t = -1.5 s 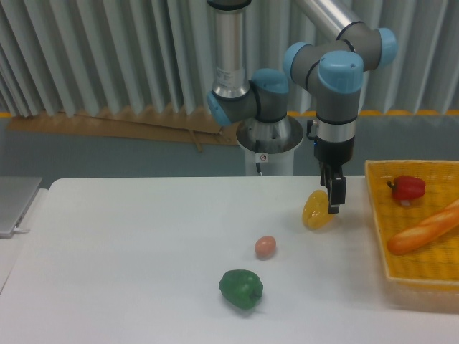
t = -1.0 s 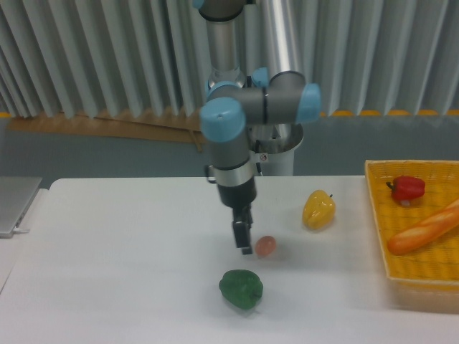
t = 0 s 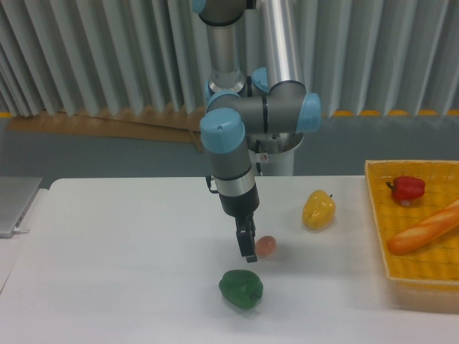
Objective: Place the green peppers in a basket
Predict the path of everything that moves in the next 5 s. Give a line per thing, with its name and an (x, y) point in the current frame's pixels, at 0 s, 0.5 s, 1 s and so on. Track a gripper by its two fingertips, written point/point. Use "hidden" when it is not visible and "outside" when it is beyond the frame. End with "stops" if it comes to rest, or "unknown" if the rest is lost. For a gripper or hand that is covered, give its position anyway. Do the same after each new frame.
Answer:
gripper: (254, 261)/(252, 232) (253, 261)/(251, 232) (250, 263)/(249, 234) (240, 281)/(241, 251) (233, 292)/(236, 260) (243, 295)/(244, 263) (248, 293)/(248, 262) (247, 291)/(247, 260) (246, 293)/(246, 262) (247, 298)/(246, 266) (246, 300)/(245, 268)

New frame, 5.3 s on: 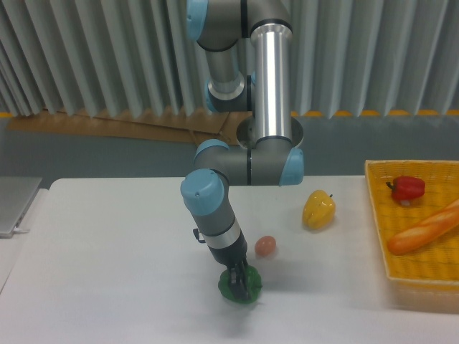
green bell pepper: (240, 284) (250, 270) (260, 256) (287, 234) (322, 212) (363, 202) (394, 199) (401, 206) (406, 211) (400, 205) (397, 208)
gripper: (247, 298)/(246, 271) (249, 293)/(248, 276) (265, 270)/(262, 253) (293, 240)/(291, 223) (327, 222)/(326, 205) (372, 211)/(371, 194) (401, 206)/(401, 191) (421, 211)/(421, 195) (423, 220)/(424, 193) (402, 228)/(397, 200) (352, 222)/(344, 193)

